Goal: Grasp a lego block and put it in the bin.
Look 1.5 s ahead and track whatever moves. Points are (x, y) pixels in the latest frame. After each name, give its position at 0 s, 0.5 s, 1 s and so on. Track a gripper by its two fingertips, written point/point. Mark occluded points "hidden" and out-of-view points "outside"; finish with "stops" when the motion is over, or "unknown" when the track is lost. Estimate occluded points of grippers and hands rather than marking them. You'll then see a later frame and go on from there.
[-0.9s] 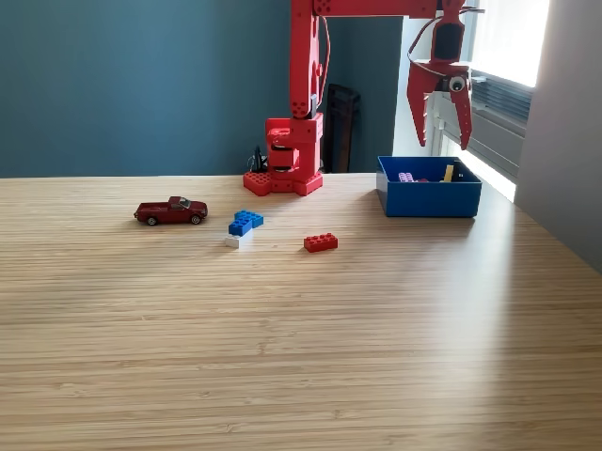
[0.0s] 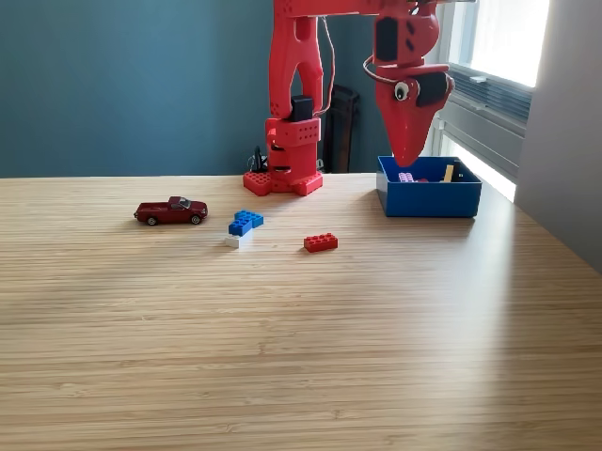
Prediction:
gripper: (404, 168)/(404, 168) (398, 177)/(398, 177) (328, 201)/(328, 201) (245, 206)/(245, 206)

